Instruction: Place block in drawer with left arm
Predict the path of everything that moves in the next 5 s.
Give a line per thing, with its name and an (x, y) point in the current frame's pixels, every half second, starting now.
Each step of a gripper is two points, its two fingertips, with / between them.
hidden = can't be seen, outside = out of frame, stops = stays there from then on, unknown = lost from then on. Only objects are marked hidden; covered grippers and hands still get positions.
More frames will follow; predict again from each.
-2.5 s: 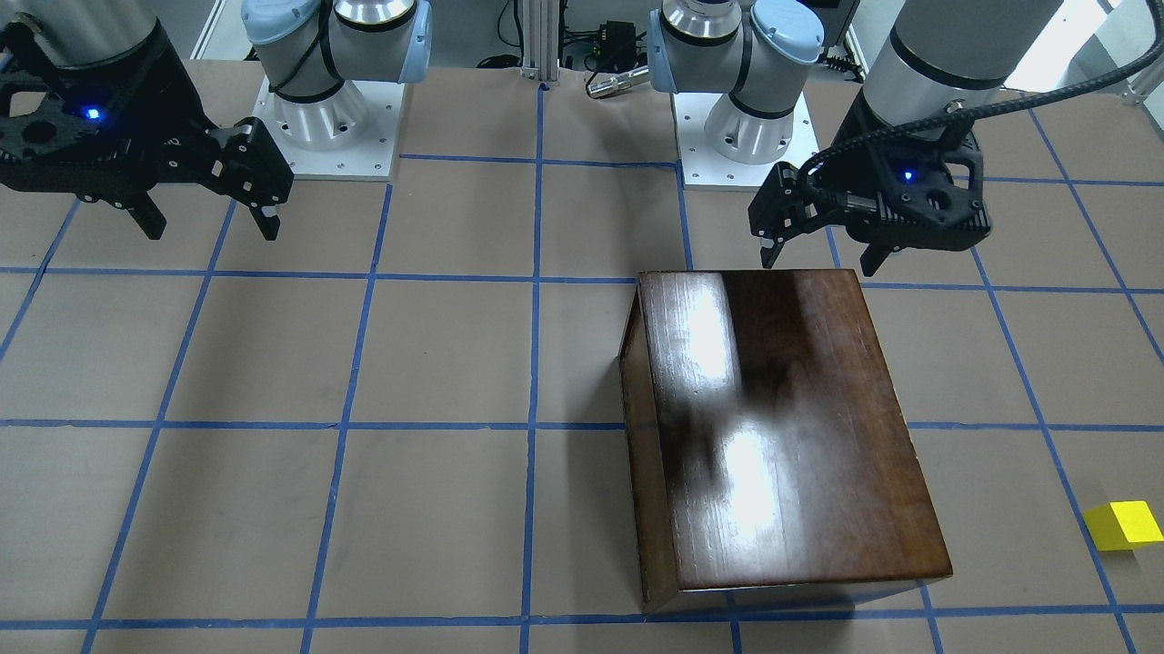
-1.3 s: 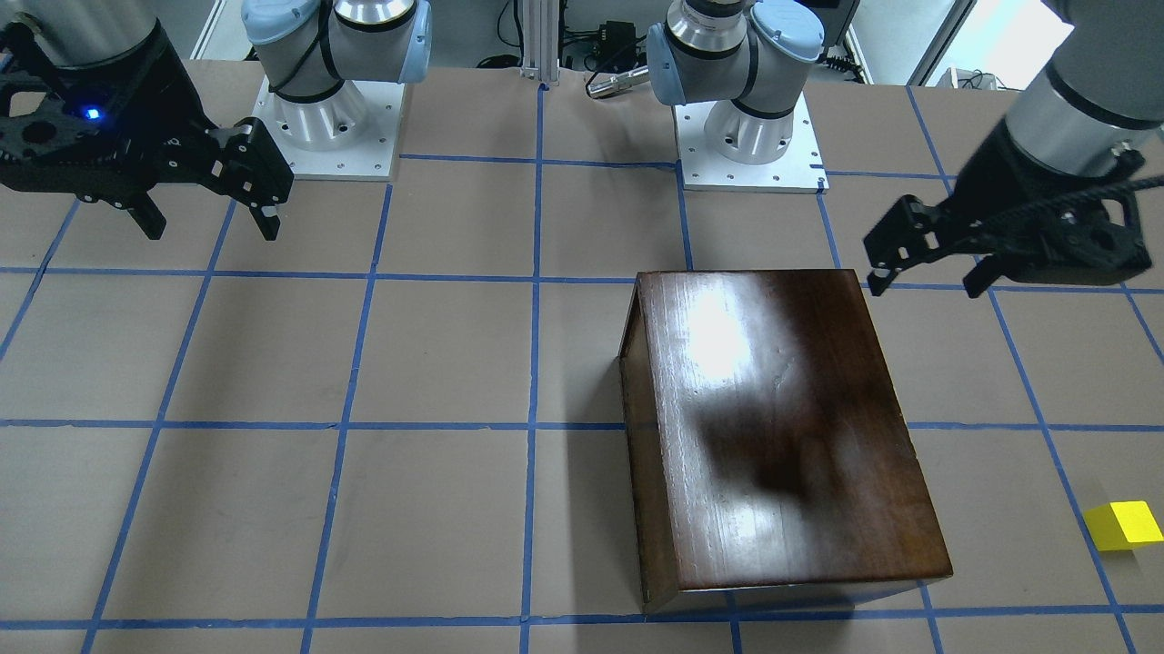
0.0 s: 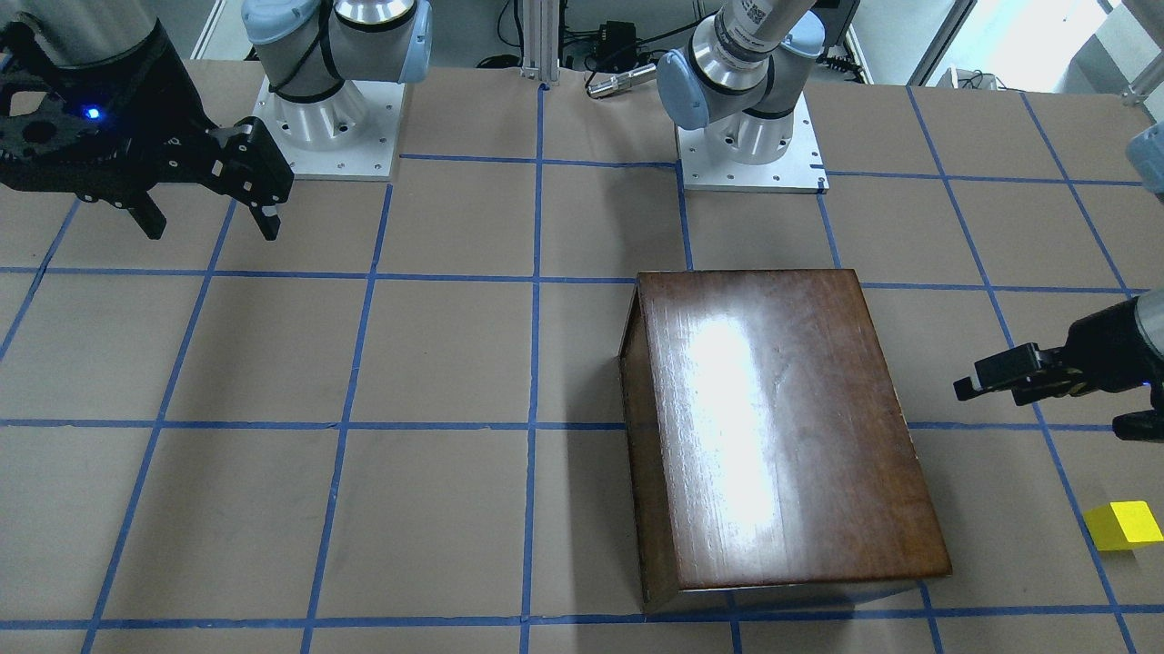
wooden drawer with pale interior: hidden hidden hidden hidden hidden hidden hidden hidden (800, 429) (818, 429) (838, 429)
robot's left gripper: (1010, 398)/(956, 392) (969, 411)/(914, 400) (953, 411)/(900, 405) (945, 415)/(893, 409) (940, 417)/(889, 412) (935, 421)/(884, 415) (929, 426)/(878, 419) (934, 432)/(883, 423) (943, 434)/(891, 423) (966, 433)/(916, 422) (987, 428)/(938, 418)

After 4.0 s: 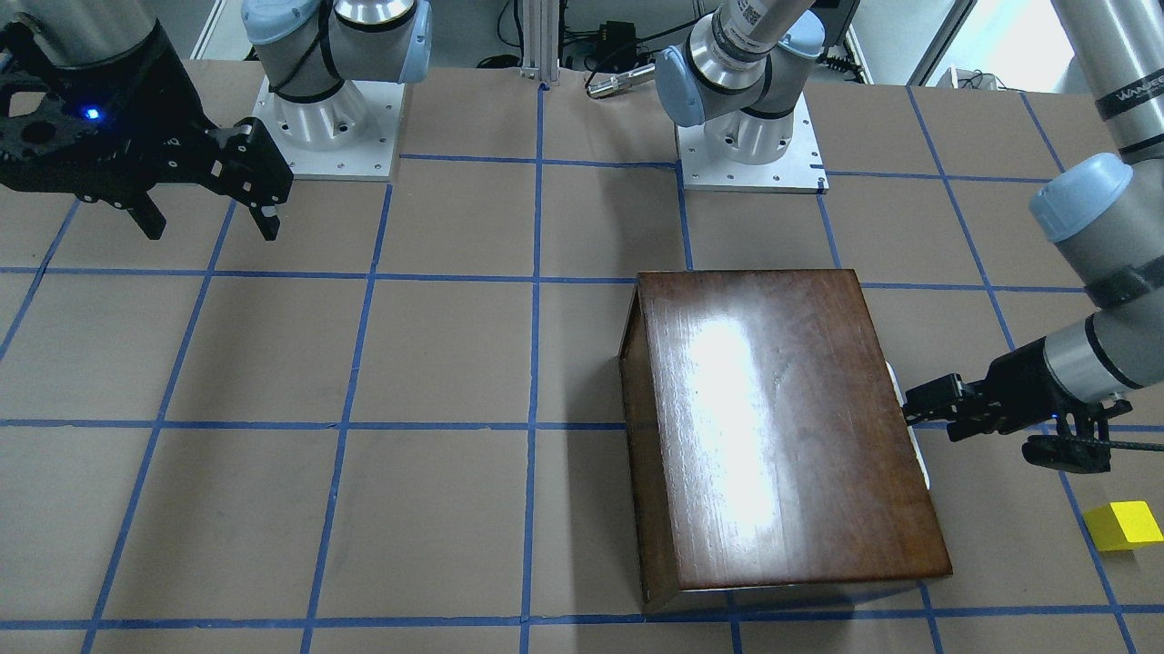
wooden drawer with pale interior: (800, 429) (820, 429) (839, 429) (852, 428) (858, 428) (864, 427) stops
robot's left gripper: (944, 434)/(891, 423) (968, 432)/(918, 422) (988, 427)/(940, 418) (1004, 423)/(957, 415) (1015, 421)/(968, 413) (1060, 408)/(1009, 399) (1157, 410)/(1085, 390) outside/(1129, 424) outside/(1120, 448) outside/(1119, 486) (1155, 567)/(1115, 499)

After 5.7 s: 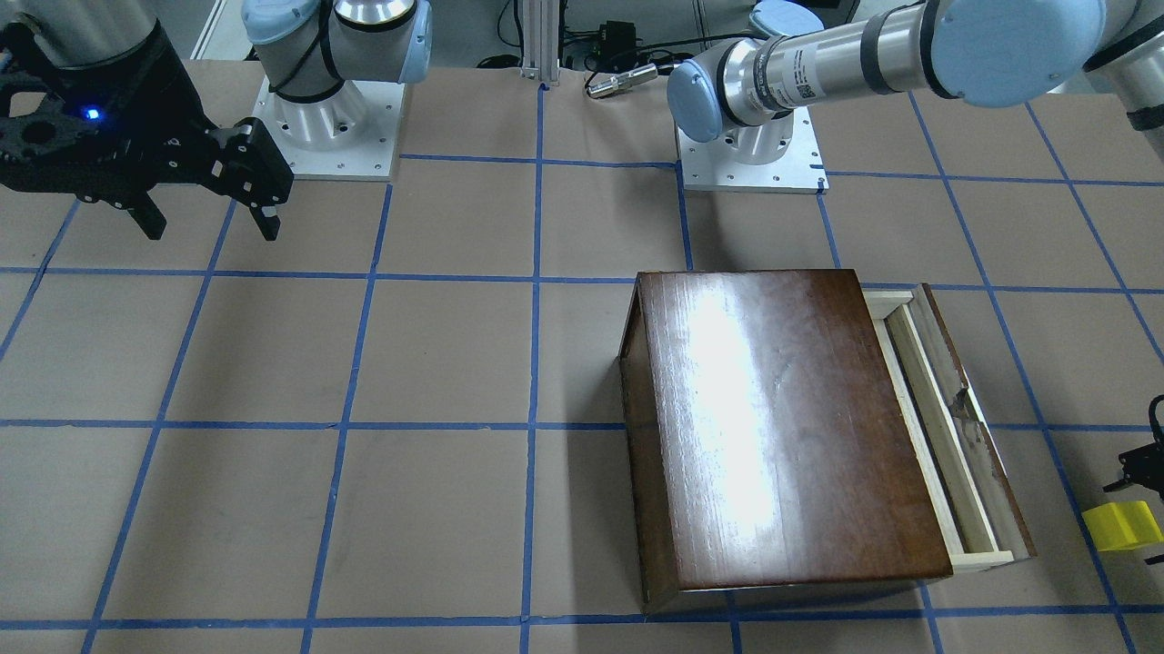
yellow block: (1122, 525) (1121, 525) (1119, 525) (1124, 518) (1135, 504) (1147, 490) (1124, 467) (1058, 435) (992, 402) (947, 386) (941, 397)
robot's left gripper: (1148, 559)/(1109, 493) (1136, 559)/(1100, 494) (1128, 559)/(1094, 495) (1120, 549)/(1100, 511) (1127, 551)/(1106, 513) (1157, 540)/(1134, 500) (1162, 489)/(1140, 445) (1096, 439)/(1075, 393) (984, 408)/(965, 365) (956, 420)/(940, 378) (947, 435)/(931, 392)

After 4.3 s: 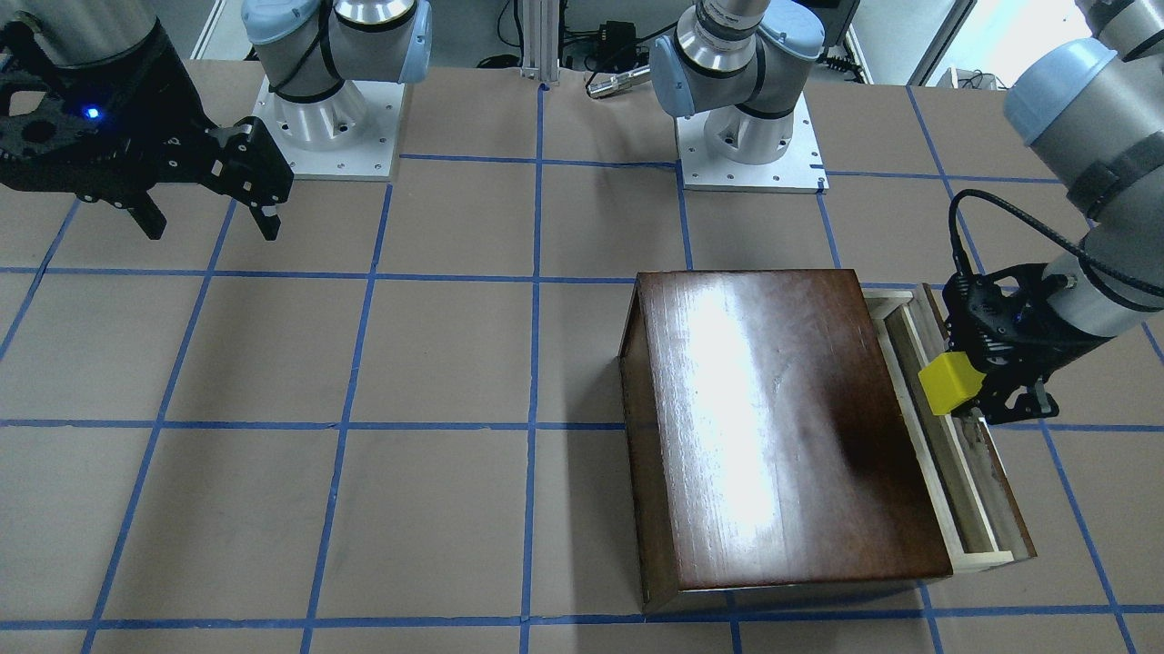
yellow block: (949, 381) (944, 393) (938, 404) (931, 414) (924, 422) stops
robot's left gripper: (956, 412)/(939, 369) (953, 431)/(937, 389) (940, 438)/(924, 396) (927, 443)/(911, 400) (933, 456)/(907, 390) (969, 424)/(932, 354) (915, 370)/(861, 299) (860, 339)/(787, 278) (857, 319)/(771, 276) (874, 288)/(780, 270) (854, 279)/(762, 275)

